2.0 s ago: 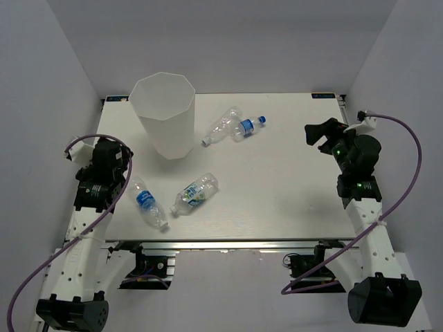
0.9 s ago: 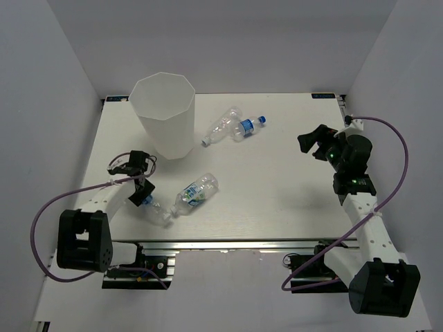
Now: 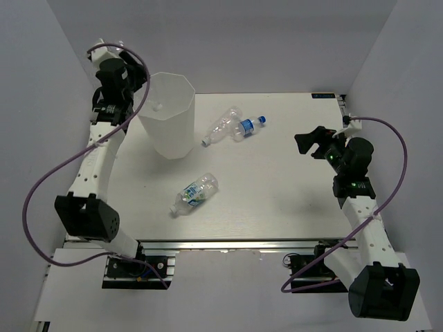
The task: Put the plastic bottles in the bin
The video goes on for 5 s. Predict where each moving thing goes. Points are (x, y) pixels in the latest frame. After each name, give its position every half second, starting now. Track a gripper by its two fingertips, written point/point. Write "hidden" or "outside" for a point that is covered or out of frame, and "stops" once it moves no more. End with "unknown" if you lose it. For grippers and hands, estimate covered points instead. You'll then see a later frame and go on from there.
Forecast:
clear bottle with blue label and white cap: (138, 77) (172, 119) (172, 119) (172, 119) (172, 119) (172, 119) hidden hidden hidden hidden hidden
clear bottle with green and blue label: (195, 194) (195, 194) (195, 194) (196, 194) (201, 189) (200, 119) hidden hidden hidden hidden hidden
small bottle with blue label and blue cap: (247, 128) (247, 128) (247, 128) (247, 128) (247, 128) (247, 128) (247, 128) (247, 128) (247, 128) (250, 131) (259, 142)
robot's left gripper: (126, 77)/(141, 66) (159, 75)/(182, 72) (211, 165)/(228, 171) (191, 179)/(211, 183) (195, 189)/(206, 191) (209, 105)/(225, 107) (144, 73)/(167, 63) (139, 71)/(163, 62) (135, 106)/(158, 98) (131, 116)/(154, 106) (150, 114)/(171, 107)
robot's right gripper: (296, 135)/(315, 136) (292, 138)/(310, 139) (291, 139)/(308, 140) (291, 139)/(308, 140) (291, 139)/(308, 140) (289, 140)/(306, 139) (266, 127)/(285, 128) (253, 121)/(266, 133) (246, 115)/(256, 129) (246, 123)/(251, 129) (254, 138)/(264, 141)

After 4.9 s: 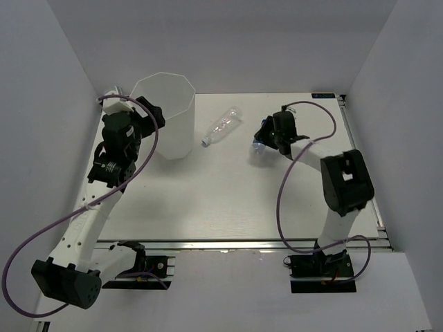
small bottle with blue label and blue cap: (262, 137) (248, 157) (242, 161) (238, 157) (234, 149) (218, 117) (185, 80) (167, 113) hidden (164, 123) (164, 123)
robot's left gripper: (138, 118)/(160, 108) (217, 138)/(236, 137) (230, 138)/(238, 137) (231, 133)/(238, 132) (229, 130)/(236, 129) (210, 96)/(218, 94) (166, 55)/(173, 51) (141, 64)/(161, 54) (209, 65)/(229, 73) (224, 102)/(242, 110) (215, 114)/(232, 122)
robot's right gripper: (256, 135)/(265, 140) (238, 156)/(244, 150) (236, 162)/(241, 155) (232, 157)/(239, 151) (228, 152)/(236, 147) (230, 149)/(242, 139) (237, 144)/(253, 135) (238, 139)/(257, 134) (269, 136)/(288, 137) (282, 138)/(300, 139) (281, 138)/(298, 139)

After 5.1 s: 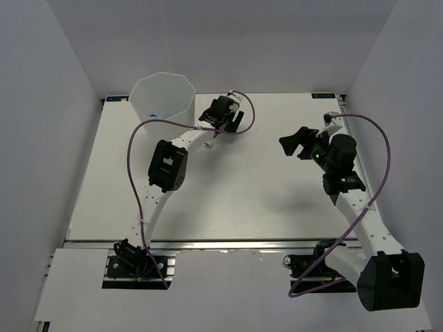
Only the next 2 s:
clear unlabelled bottle: (224, 127) (226, 116) (194, 44) (168, 95) (168, 95)
robot's left gripper: (215, 119)/(232, 127) (225, 113)/(237, 118) (186, 35)/(205, 35) (154, 80)/(178, 77) (109, 78)/(133, 64)

